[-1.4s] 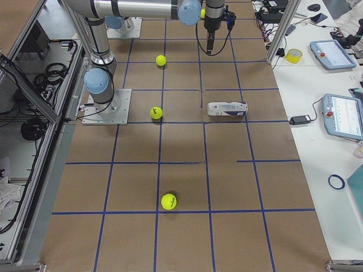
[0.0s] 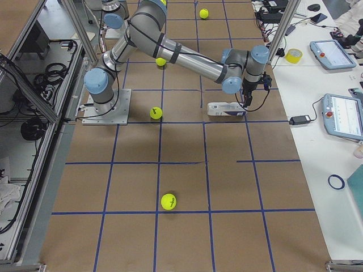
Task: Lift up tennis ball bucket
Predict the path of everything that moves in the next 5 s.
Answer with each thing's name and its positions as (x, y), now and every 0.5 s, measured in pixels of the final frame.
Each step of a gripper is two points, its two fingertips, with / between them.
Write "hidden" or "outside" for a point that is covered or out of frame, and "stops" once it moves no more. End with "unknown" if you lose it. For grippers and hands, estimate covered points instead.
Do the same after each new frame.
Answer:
white tennis ball can: (227, 109) (227, 109) (227, 109) (227, 109) (228, 104) (228, 99) (224, 82) (218, 64) (212, 58) (208, 53) (206, 52)
robot's right gripper: (244, 96)/(245, 108) (242, 103)/(244, 115) (241, 103)/(243, 115) (241, 104)/(243, 116) (241, 105)/(243, 116) (243, 97)/(246, 107) (240, 73)/(245, 82) (227, 53)/(234, 59) (215, 44)/(224, 48) (205, 41)/(215, 43) (199, 40)/(209, 40)

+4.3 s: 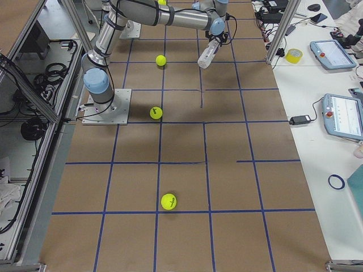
white tennis ball can: (209, 54) (207, 52) (205, 51) (202, 51) (199, 52) (199, 52) (199, 52) (199, 52) (199, 52) (199, 51) (204, 46)
robot's left gripper: outside outside outside outside outside outside outside (203, 21)/(206, 21) (200, 35)/(203, 32) (198, 42)/(201, 37) (199, 43)/(201, 40)
robot's right gripper: (209, 43)/(219, 45) (200, 40)/(210, 40) (198, 41)/(208, 39) (196, 43)/(205, 43) (193, 40)/(205, 41) (198, 37)/(210, 38) (206, 37)/(219, 41) (205, 26)/(217, 35) (206, 23)/(213, 33) (210, 30)/(212, 41) (208, 32)/(209, 43)

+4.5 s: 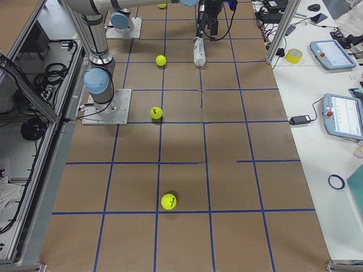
white tennis ball can: (199, 52) (204, 46) (208, 41) (212, 36) (215, 32) (217, 29) (215, 33) (214, 36) stops
robot's left gripper: (198, 41)/(201, 37) (199, 43)/(201, 40) (204, 36)/(205, 36) (215, 20)/(215, 19) (216, 17)/(216, 18) (216, 22)/(216, 23) (215, 28)/(215, 29) (213, 30)/(213, 31) (213, 31)/(213, 32) (217, 20)/(214, 27) (214, 2)/(210, 12)
robot's right gripper: (210, 30)/(213, 41) (208, 32)/(209, 43) (204, 31)/(206, 43) (207, 30)/(209, 42) (206, 31)/(208, 42) (205, 32)/(207, 44) stops

